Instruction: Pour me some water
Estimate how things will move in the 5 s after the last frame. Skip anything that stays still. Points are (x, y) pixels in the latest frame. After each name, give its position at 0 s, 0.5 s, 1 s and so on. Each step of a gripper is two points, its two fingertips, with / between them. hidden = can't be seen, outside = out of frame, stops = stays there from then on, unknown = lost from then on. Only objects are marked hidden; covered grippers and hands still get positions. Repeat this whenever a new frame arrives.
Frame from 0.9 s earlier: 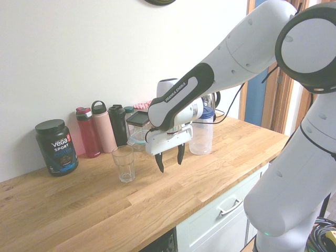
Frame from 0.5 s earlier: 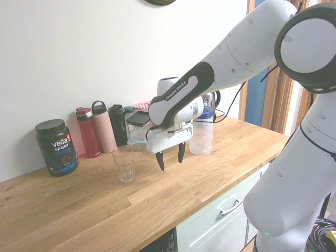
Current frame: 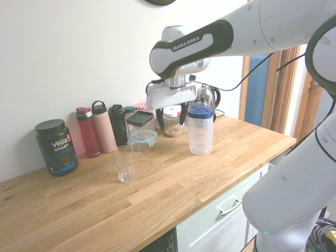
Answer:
clear pitcher with blue lid: (201, 130) (201, 130) (201, 130) (201, 130) (200, 130) (200, 130) (197, 129) (191, 114) (176, 118) (167, 127) (159, 130)
robot gripper: (163, 131)/(182, 125) (187, 115)/(206, 111) (199, 121)/(217, 117) (200, 129)/(215, 124) (201, 130)/(213, 126) (204, 131)/(212, 127) (204, 129)/(211, 125) (200, 110)/(205, 108) (187, 109)/(191, 108) (177, 115)/(180, 114) (169, 117)/(171, 115)

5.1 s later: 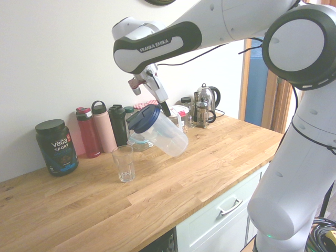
clear pitcher with blue lid: (159, 130) (151, 141) (155, 137) (157, 137) (157, 126) (161, 113) (166, 110) (173, 117) (180, 123) (183, 127) (183, 130)
robot gripper: (168, 117)/(170, 115) (157, 127)/(158, 126) (158, 124)/(160, 123) (160, 123)/(162, 122) (161, 111)/(162, 110) (169, 100)/(171, 99) (177, 100)/(179, 99) (183, 110)/(186, 108) (190, 120)/(193, 117) (192, 126)/(197, 123) (193, 129)/(197, 126)

